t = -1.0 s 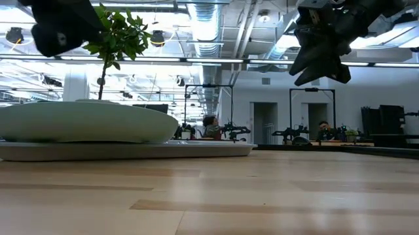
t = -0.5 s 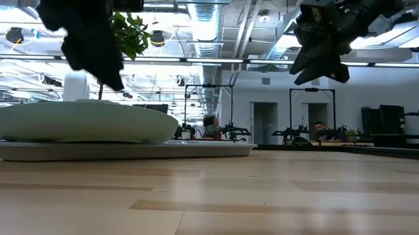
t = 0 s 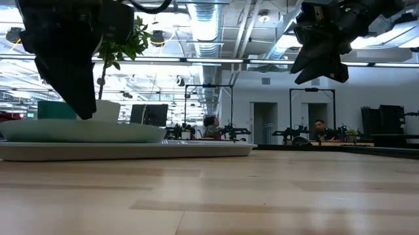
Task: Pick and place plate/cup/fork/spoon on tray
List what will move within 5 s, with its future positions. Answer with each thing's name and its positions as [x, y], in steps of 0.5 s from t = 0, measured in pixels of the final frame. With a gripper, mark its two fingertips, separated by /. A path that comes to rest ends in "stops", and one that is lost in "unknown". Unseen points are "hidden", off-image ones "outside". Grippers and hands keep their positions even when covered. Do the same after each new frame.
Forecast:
robot's left gripper: [87, 118]/[90, 113] [115, 53]/[120, 32] outside outside outside [90, 3]/outside [85, 1]/outside [91, 29]/[78, 8] [90, 43]/[78, 24] stops
robot's right gripper: [292, 70]/[297, 82] [285, 55]/[289, 68] outside outside/[314, 3] outside/[337, 8] [329, 29]/[324, 41] [323, 45]/[320, 56] [322, 65]/[320, 75] stops

